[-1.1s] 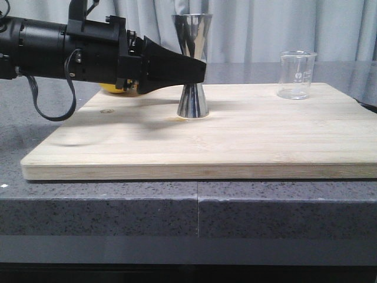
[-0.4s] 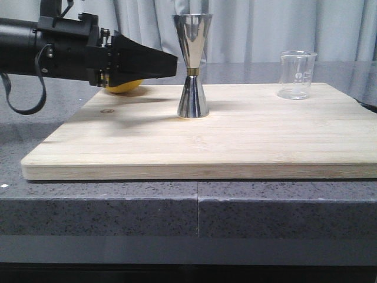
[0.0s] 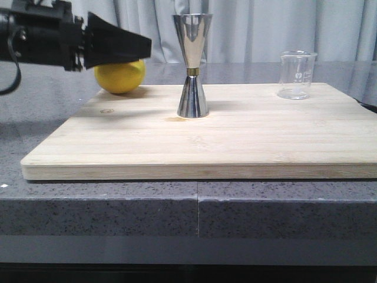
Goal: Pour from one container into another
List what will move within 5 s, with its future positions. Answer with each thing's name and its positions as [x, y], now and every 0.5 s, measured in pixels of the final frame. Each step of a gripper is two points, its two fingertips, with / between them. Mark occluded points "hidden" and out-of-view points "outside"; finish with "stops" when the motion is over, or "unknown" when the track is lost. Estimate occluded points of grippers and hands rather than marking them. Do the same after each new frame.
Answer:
robot's left gripper: [144, 55]/[151, 50] outside outside outside stops

